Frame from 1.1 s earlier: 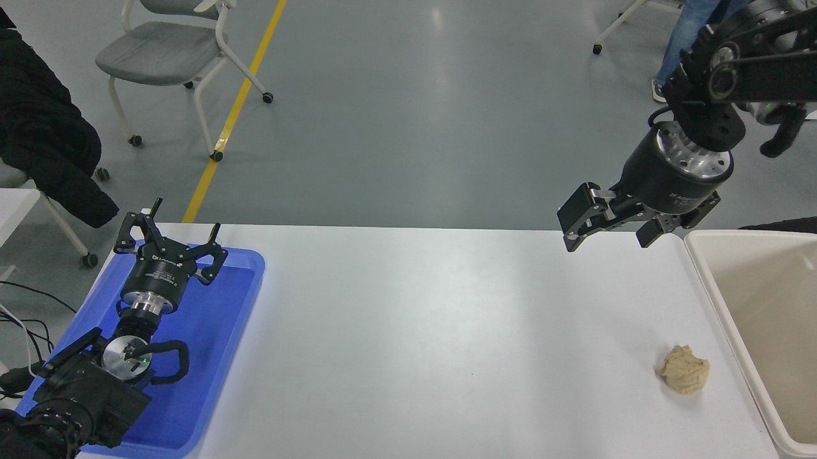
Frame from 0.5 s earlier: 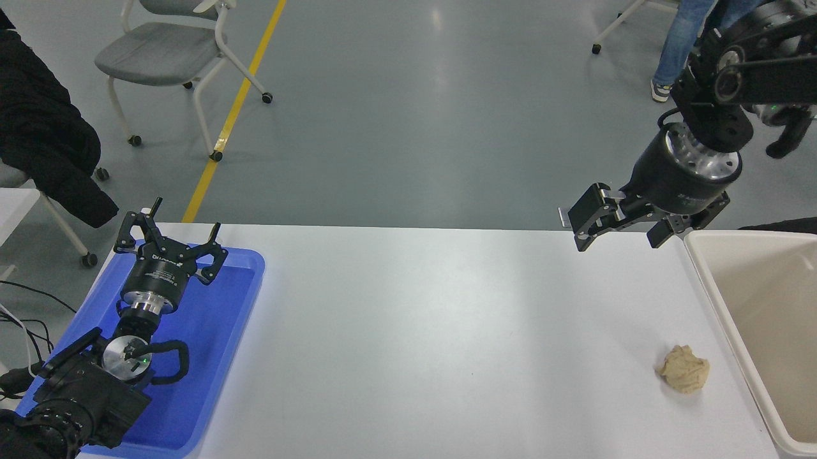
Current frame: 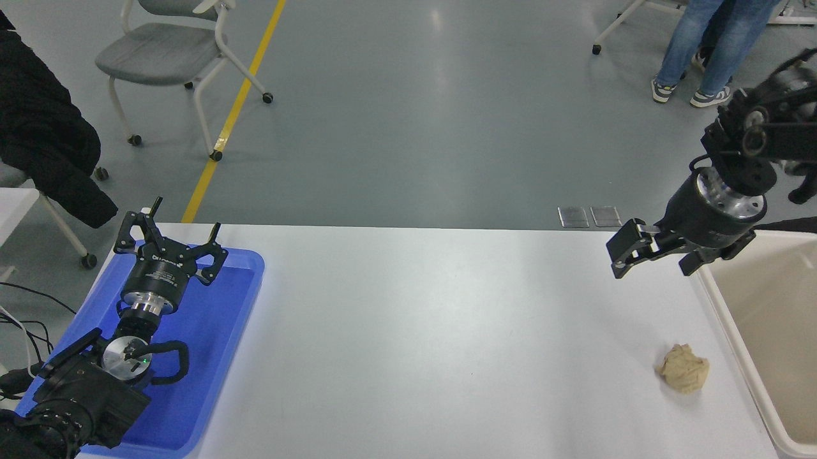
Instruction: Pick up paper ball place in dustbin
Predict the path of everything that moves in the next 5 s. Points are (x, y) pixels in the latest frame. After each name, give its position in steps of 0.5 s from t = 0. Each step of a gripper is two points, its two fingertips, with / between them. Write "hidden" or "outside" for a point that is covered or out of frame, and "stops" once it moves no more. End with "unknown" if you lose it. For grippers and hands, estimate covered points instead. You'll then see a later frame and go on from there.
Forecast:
crumpled brown paper ball: (684, 370) (684, 370) (684, 370) (683, 369) (681, 363) (723, 305) (765, 247) hidden hidden (798, 324) hidden
right gripper: (618, 277)/(686, 273) (653, 331)/(715, 332) (662, 360)/(721, 362) (658, 361)/(707, 363) (668, 353)/(691, 354) (710, 295)/(729, 293) (748, 238)/(769, 234) outside outside (772, 314)/(793, 320) (754, 306)/(790, 319)

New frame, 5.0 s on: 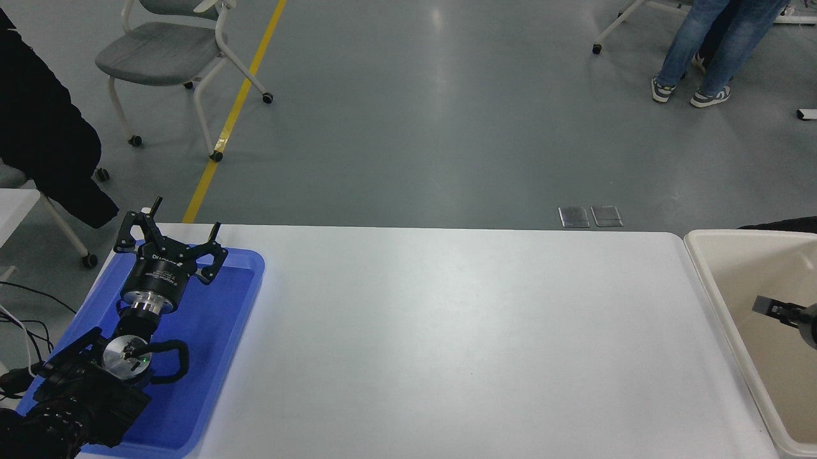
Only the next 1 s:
right gripper: (754, 307)/(792, 321) (729, 256)/(722, 205) (607, 176)/(654, 132)

